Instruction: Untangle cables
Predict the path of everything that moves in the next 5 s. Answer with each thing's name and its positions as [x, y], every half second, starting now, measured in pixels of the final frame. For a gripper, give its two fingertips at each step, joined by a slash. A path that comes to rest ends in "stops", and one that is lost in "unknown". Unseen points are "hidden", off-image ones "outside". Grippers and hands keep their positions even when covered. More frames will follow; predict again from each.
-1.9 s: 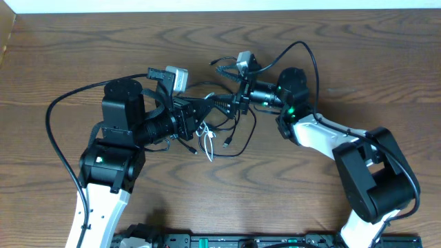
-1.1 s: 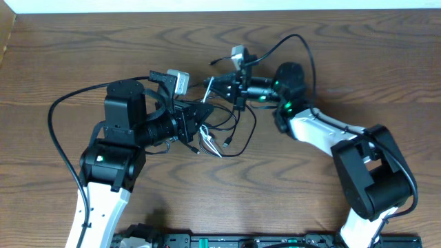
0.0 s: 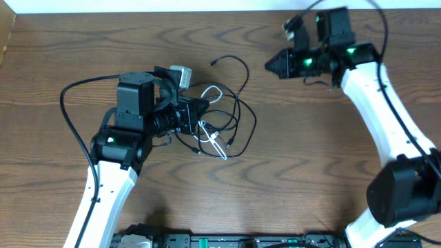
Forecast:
white cable: [209, 124] [211, 126] [216, 126] [216, 125] [214, 124] [214, 125] [216, 121] [231, 104] [269, 84] [276, 83] [277, 83]
loose black cable: [213, 108] [213, 108] [213, 108] [213, 108] [213, 108] [213, 108] [213, 108] [214, 107] [224, 103] [232, 101] [233, 101]
coiled black cable: [224, 123] [224, 123] [224, 123] [224, 123] [224, 123] [224, 123] [224, 122] [227, 121] [235, 114] [240, 112] [241, 112]
left gripper: [209, 102]/[209, 105] [214, 104]/[214, 107] [227, 103]/[227, 106] [229, 99]/[229, 101] [227, 98]/[227, 101] [229, 101]/[229, 103] [228, 99]/[229, 104] [226, 95]/[231, 109] [225, 106]/[231, 116] [238, 118]/[242, 124] [247, 115]/[250, 122]
right gripper: [265, 65]/[265, 68] [255, 61]/[255, 64] [244, 71]/[244, 74] [246, 84]/[242, 99] [242, 83]/[238, 107] [229, 74]/[230, 99] [226, 86]/[227, 88] [252, 65]/[252, 68] [309, 55]/[309, 59] [319, 54]/[319, 58] [317, 56]/[317, 59]

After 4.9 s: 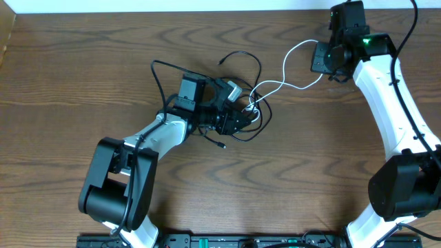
white cable: [277, 83] [277, 83] [273, 81] [265, 81] [299, 81] [332, 82] [359, 84] [361, 91] [364, 97] [392, 137] [401, 129]
loose black cable: [233, 101] [233, 101] [232, 99] [213, 95] [202, 94] [191, 92] [184, 91] [193, 93] [202, 94] [205, 95] [205, 95]
coiled black cable: [241, 112] [241, 112] [238, 114] [225, 110] [222, 108] [219, 106] [216, 105] [215, 107] stops
left gripper: [248, 115]/[251, 122] [243, 114]/[246, 125] [232, 116]/[233, 119] [203, 107]/[203, 111] [189, 106]/[189, 109] [175, 105]/[176, 108] [169, 105]/[170, 108] [193, 108]/[194, 112] [217, 112]/[218, 116] [233, 112]/[234, 120] [238, 113]/[238, 122]
right gripper: [318, 56]/[318, 59] [316, 56]/[316, 60] [316, 57]/[316, 61] [327, 63]/[327, 66] [360, 65]/[360, 69] [394, 68]/[394, 72] [420, 71]/[420, 74] [413, 73]/[412, 77] [406, 76]/[405, 79] [395, 99]/[394, 103] [425, 101]/[425, 105]

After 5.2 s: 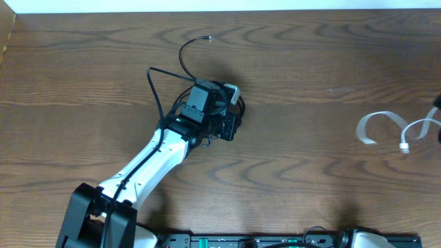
white cable: [405, 126] [439, 182] [434, 198] [436, 187] [437, 183] [439, 183] hidden hidden hidden hidden hidden
left gripper: [240, 114]/[240, 123] [240, 114]/[240, 122] [240, 114]/[240, 122] [240, 114]/[240, 122] [240, 114]/[240, 122] [241, 114]/[241, 122] [241, 114]/[241, 122] [241, 114]/[241, 122] [241, 114]/[241, 122] [243, 114]/[243, 122] [250, 116]/[250, 121]

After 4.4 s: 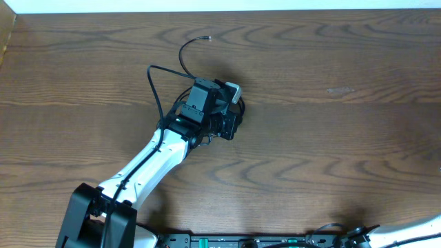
left gripper: [241, 114]/[241, 122] [249, 116]/[249, 121] [257, 118]/[257, 122] [266, 123]/[266, 127] [258, 121]/[258, 124] [218, 115]/[222, 120] [199, 116]/[207, 120] [201, 112]/[212, 117] [206, 108]/[218, 114] [209, 105]/[222, 110] [217, 106]/[223, 109]
right gripper: outside outside outside [422, 78]/[434, 90] [376, 84]/[375, 99] [316, 112]/[324, 134] [284, 131]/[298, 151] [276, 129]/[284, 149] [274, 124]/[275, 144] stops

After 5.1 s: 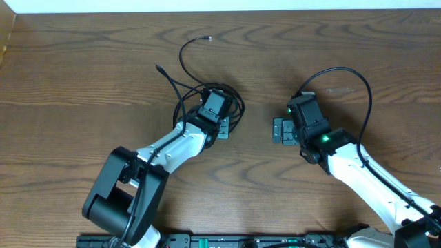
loose black cable: [205, 95] [213, 96] [206, 99] [205, 100] [212, 104] [231, 110] [242, 121] [246, 131] [246, 134] stops
coiled black cable: [214, 110] [220, 111] [221, 123] stops
left gripper: [218, 107]/[221, 108] [208, 92]/[211, 93] [192, 84]/[194, 85] [191, 85]/[194, 85] [217, 90]/[219, 92] [256, 93]/[257, 96] [287, 106]/[288, 109] [273, 121]/[274, 127] [241, 123]/[246, 131] [217, 117]/[225, 126] [191, 113]/[196, 121]
right gripper: [276, 121]/[276, 142] [286, 127]/[282, 146] [271, 126]/[270, 146] [251, 134]/[236, 161] [259, 131]/[265, 150] [306, 120]/[303, 136] [329, 116]/[319, 131] [327, 117]/[317, 133] [303, 124]/[304, 140] [268, 138]/[283, 153] [249, 154]/[265, 170]

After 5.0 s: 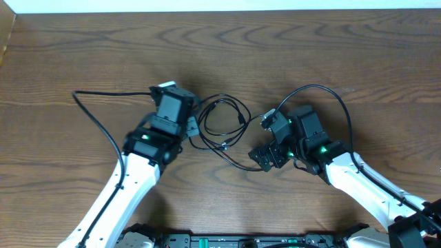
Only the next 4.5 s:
loose black cable: [244, 134] [244, 134] [244, 134] [244, 134] [244, 134] [241, 128] [245, 103] [293, 86] [322, 75] [329, 78]
left gripper: [191, 113]/[196, 121] [190, 103]/[192, 108] [191, 103]/[192, 107] [192, 106]/[192, 110] [193, 110]/[193, 113] [194, 115]/[194, 117] [195, 121]/[195, 124] [195, 124]/[195, 127] [195, 126]/[195, 129] [195, 128]/[195, 131]
right gripper: [249, 154]/[265, 170] [238, 165]/[258, 180] [229, 174]/[252, 188] [229, 172]/[244, 181] [230, 170]/[237, 174] [229, 156]/[232, 159] [244, 112]/[246, 115] [301, 71]/[302, 74] [335, 45]/[336, 49] [345, 47]/[345, 51]

